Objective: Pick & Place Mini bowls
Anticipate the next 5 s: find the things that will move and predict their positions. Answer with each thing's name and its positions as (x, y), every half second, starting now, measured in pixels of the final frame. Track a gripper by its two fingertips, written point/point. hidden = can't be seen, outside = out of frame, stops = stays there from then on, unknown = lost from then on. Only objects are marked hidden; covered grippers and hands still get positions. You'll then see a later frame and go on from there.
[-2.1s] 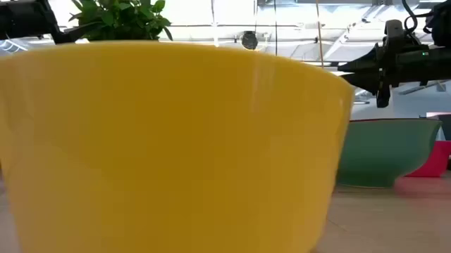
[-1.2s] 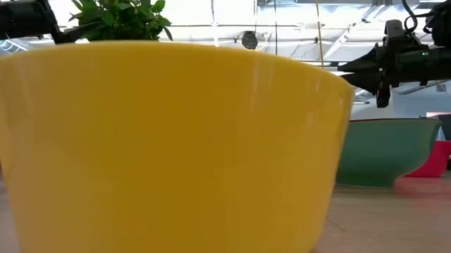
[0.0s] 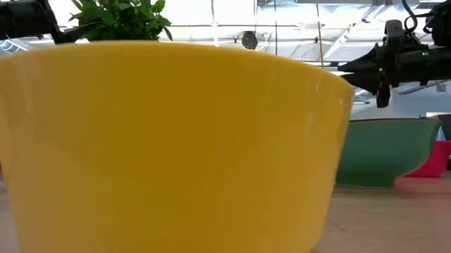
robot's left gripper: (102, 19)/outside (102, 19)/outside (102, 19)/outside (102, 19)/outside (102, 21)/outside (101, 28)/(98, 7) (109, 34)/(105, 13) (139, 0)/outside outside (166, 5)/outside (166, 3)/outside
robot's right gripper: (337, 70)/(338, 77) (338, 61)/(338, 68) (339, 56)/(338, 64) (339, 56)/(338, 64) (334, 65)/(334, 73) (322, 62)/(323, 68) (322, 74)/(324, 79) (327, 92)/(330, 96) (340, 114)/(344, 115) (336, 133)/(346, 132) (334, 147)/(340, 144)

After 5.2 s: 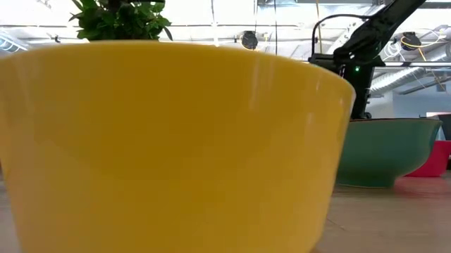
robot's left gripper: outside outside outside outside outside outside outside (116, 16)/outside (103, 40)/(101, 28) (90, 86)/(93, 89) (138, 102)/(146, 94)
robot's right gripper: (337, 148)/(339, 147) (334, 121)/(334, 121) (287, 67)/(287, 67) (260, 89)/(260, 89) (255, 86)/(259, 87) (257, 62)/(263, 66) (263, 43)/(269, 49) (259, 40)/(266, 46) (259, 40)/(265, 46) (269, 52)/(274, 57) (274, 57)/(279, 61)

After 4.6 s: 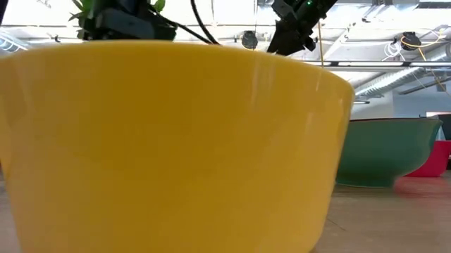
yellow mini bowl: hidden hidden hidden hidden (6, 156) (6, 156) hidden (111, 15) (191, 40) hidden hidden
robot's left gripper: (95, 93)/(100, 97) (114, 98)/(120, 88) outside outside outside outside outside outside (209, 42)/(209, 41) (205, 82)/(205, 82) (197, 94)/(198, 94)
robot's right gripper: (269, 53)/(275, 58) (277, 59)/(282, 63) (279, 61)/(284, 65) (274, 57)/(279, 61) (273, 54)/(277, 59) (273, 55)/(278, 59) (274, 55)/(278, 59) (274, 56)/(277, 59) (276, 57)/(279, 60) (276, 57)/(279, 60) (271, 55)/(275, 58)

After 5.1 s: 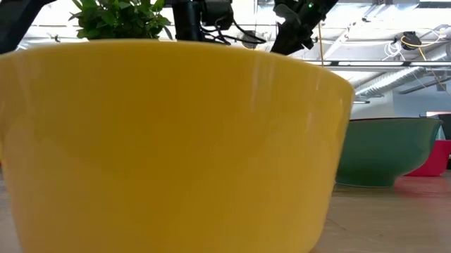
robot's left gripper: (198, 96)/(199, 96) (197, 99)/(198, 99) (198, 97)/(199, 98) (197, 89)/(199, 93) (219, 57)/(223, 60) (210, 48)/(220, 38) (108, 73)/(107, 60) (106, 120)/(103, 116) (106, 134)/(106, 134) (139, 94)/(139, 94) (204, 40)/(204, 40)
robot's right gripper: (271, 55)/(275, 58) (271, 55)/(275, 58) (271, 55)/(275, 58) (271, 55)/(275, 58) (271, 55)/(275, 58) (270, 52)/(273, 56) (272, 50)/(274, 53) (272, 44)/(273, 48) (272, 44)/(274, 48) (272, 44)/(274, 48) (275, 37)/(276, 42)

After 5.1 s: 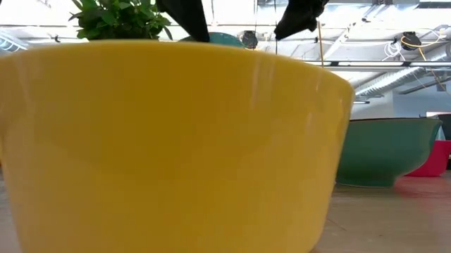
robot's left gripper: (208, 42)/(208, 41) (238, 39)/(238, 39) (232, 65)/(232, 65) (232, 74)/(232, 74) (243, 70)/(244, 70) (236, 71)/(239, 73) (226, 67)/(229, 69) (217, 22)/(226, 11) outside outside outside
robot's right gripper: (278, 32)/(279, 36) (295, 18)/(296, 23) (296, 21)/(298, 26) stops

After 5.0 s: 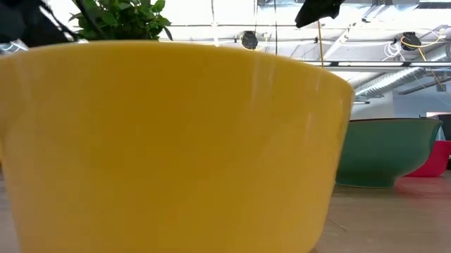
yellow mini bowl: hidden hidden hidden hidden (173, 29) (211, 38) hidden hidden hidden hidden hidden
robot's left gripper: outside outside outside (11, 64)/(11, 62) (202, 18)/(202, 18) (217, 46)/(217, 45) (196, 69)/(196, 69) (190, 86)/(190, 86) (191, 89)/(191, 90) (198, 92)/(198, 92) (198, 91)/(198, 91)
robot's right gripper: (296, 22)/(298, 26) (293, 23)/(295, 27) (289, 29)/(292, 33) (289, 29)/(291, 33) (289, 29)/(291, 33) (290, 32)/(293, 35) (288, 35)/(292, 38) (284, 31)/(288, 34) stops

